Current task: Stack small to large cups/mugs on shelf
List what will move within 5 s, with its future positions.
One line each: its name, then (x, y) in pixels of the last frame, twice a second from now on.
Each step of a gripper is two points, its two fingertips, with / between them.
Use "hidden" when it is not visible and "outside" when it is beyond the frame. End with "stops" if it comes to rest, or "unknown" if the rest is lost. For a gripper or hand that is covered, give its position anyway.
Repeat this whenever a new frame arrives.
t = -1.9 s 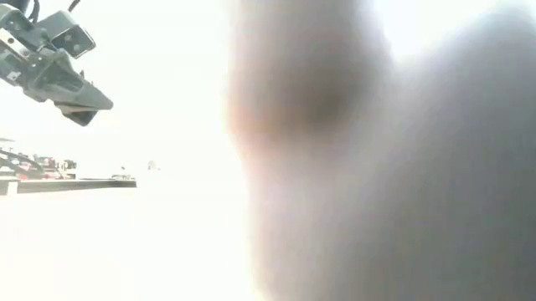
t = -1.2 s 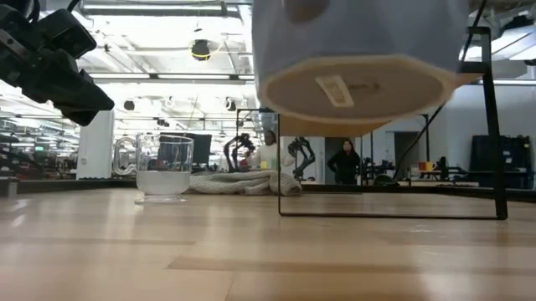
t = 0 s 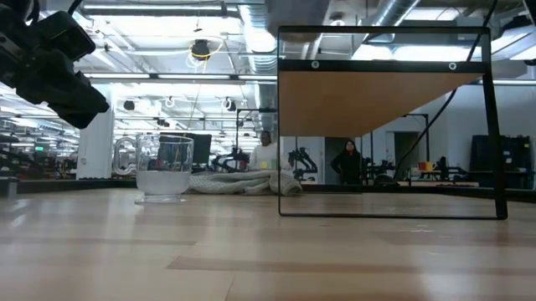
robot's left gripper: (107, 107)/(107, 107) (111, 107)/(111, 107) (101, 106)/(101, 106) (101, 107)/(101, 107) (103, 107)/(103, 107) (103, 107)/(103, 107) (103, 107)/(103, 107) (103, 107)/(103, 107) (103, 108)/(103, 108) (99, 109)/(99, 109) (91, 107)/(91, 107)
robot's right gripper: (308, 1)/(309, 3) (321, 53)/(322, 54) (345, 78)/(346, 79) (337, 87)/(338, 87) (336, 95)/(337, 95) (334, 99)/(341, 100) (328, 93)/(342, 97) (324, 68)/(339, 74) (332, 37)/(338, 45) outside outside

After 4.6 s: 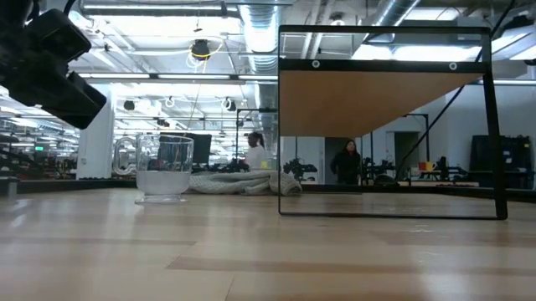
robot's left gripper: (96, 110)/(96, 110) (93, 104)/(93, 104) (97, 105)/(97, 105) (97, 105)/(97, 105) (96, 107)/(96, 107) (94, 112)/(94, 112) (92, 115)/(92, 115) (85, 114)/(85, 114) stops

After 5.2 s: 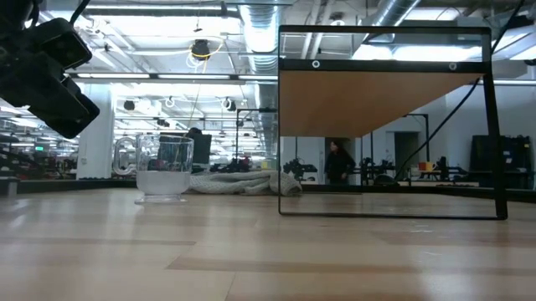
pink mug: hidden hidden hidden hidden hidden hidden hidden (362, 4) (347, 22) (332, 41) (338, 55)
robot's left gripper: (85, 114)/(85, 114) (85, 114)/(85, 114) (85, 114)/(85, 114) (85, 114)/(85, 114) (85, 114)/(85, 114) (85, 114)/(85, 114) (86, 114)/(86, 114) (79, 117)/(79, 117) (56, 136)/(56, 136) (48, 135)/(48, 135) (38, 134)/(38, 134)
robot's right gripper: outside outside outside outside outside outside outside outside (357, 38)/(358, 38) (354, 49)/(355, 49) (358, 61)/(359, 61)

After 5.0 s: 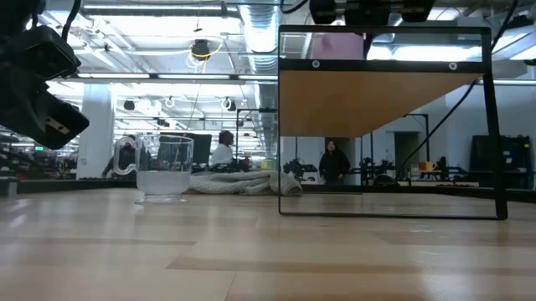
pink mug: (338, 55) (344, 64) (342, 64) (339, 63) (338, 64) (334, 64) (330, 64) (328, 64) stops
robot's left gripper: (38, 134)/(38, 134) (28, 132)/(28, 132) (28, 132)/(28, 132) (19, 131)/(19, 131) (8, 129)/(8, 129) (8, 129)/(8, 129) (8, 129)/(8, 129) (8, 129)/(8, 129) (8, 129)/(8, 129) (8, 129)/(8, 129) (11, 123)/(11, 123)
robot's right gripper: (358, 61)/(359, 61) (370, 71)/(371, 71) (375, 68)/(376, 68) (365, 69)/(366, 69) (365, 70)/(368, 70) (356, 71)/(363, 71) (349, 70)/(356, 70) (349, 69)/(356, 68) (347, 69)/(355, 69) (345, 67)/(353, 68) (336, 67)/(359, 69)

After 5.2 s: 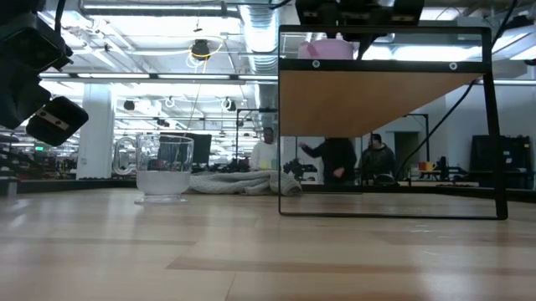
robot's left gripper: (11, 123)/(11, 123) (7, 122)/(7, 122) (17, 107)/(17, 107) (108, 22)/(108, 22) (128, 3)/(128, 3) (133, 8)/(133, 8) (133, 8)/(133, 8) (134, 14)/(134, 14) (136, 19)/(136, 19) (136, 24)/(136, 24) (137, 31)/(137, 30)
robot's right gripper: (326, 61)/(354, 64) (329, 55)/(356, 59) outside/(342, 10) outside outside outside (414, 35)/(414, 35) (418, 87)/(418, 88) (430, 94)/(430, 94) (432, 76)/(432, 76) (426, 85)/(426, 85)

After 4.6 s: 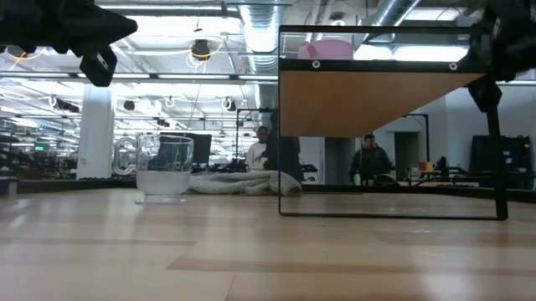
clear glass mug: (160, 168) (160, 168) (160, 168) (160, 168) (160, 168) (160, 168) (160, 168) (159, 168) (157, 168) (157, 157) (197, 105)
robot's left gripper: (136, 25)/(136, 25) (140, 31)/(139, 29) (157, 17)/(149, 0) (176, 58)/(176, 45) (168, 124)/(171, 119) (168, 144)/(173, 141) (173, 136)/(176, 133) (173, 138)/(176, 135) (166, 147)/(168, 146) (159, 153)/(159, 153) (203, 78)/(203, 78)
robot's right gripper: (429, 83)/(429, 83) (426, 85)/(426, 85) (426, 86)/(426, 87) (426, 86)/(426, 87) (428, 91)/(428, 92) (429, 94)/(429, 95) stops

